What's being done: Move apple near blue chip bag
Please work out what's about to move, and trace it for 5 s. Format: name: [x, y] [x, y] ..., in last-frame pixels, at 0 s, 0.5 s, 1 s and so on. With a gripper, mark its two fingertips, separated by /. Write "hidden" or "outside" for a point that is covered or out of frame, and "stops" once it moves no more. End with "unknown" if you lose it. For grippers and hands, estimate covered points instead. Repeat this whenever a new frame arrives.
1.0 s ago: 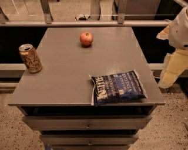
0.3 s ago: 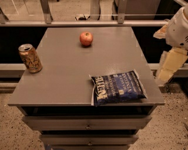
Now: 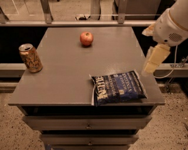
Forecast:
robot gripper: [145, 74]/[143, 33] [129, 62]/[132, 28] [116, 53]/[124, 24] [112, 51]/[121, 24] [104, 47]/[116, 23] [95, 44]/[109, 24] [88, 44]/[102, 26] [83, 45]/[97, 28] [82, 44]/[95, 30] [83, 42]/[91, 31] [85, 43]/[91, 33]

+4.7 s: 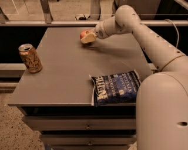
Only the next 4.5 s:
red apple: [87, 37] [90, 39] [93, 40] [95, 50] [95, 58] [95, 61] [95, 63] [96, 65] [96, 65] [98, 65]
robot gripper: [83, 41]/[89, 32] [87, 43]/[92, 33] [90, 46]/[95, 34] [93, 56]/[96, 43] [93, 63]/[95, 51] [93, 67]/[95, 54] [95, 72]/[98, 54] [99, 75]/[103, 52] [103, 74]/[108, 50] [117, 68]/[122, 46]

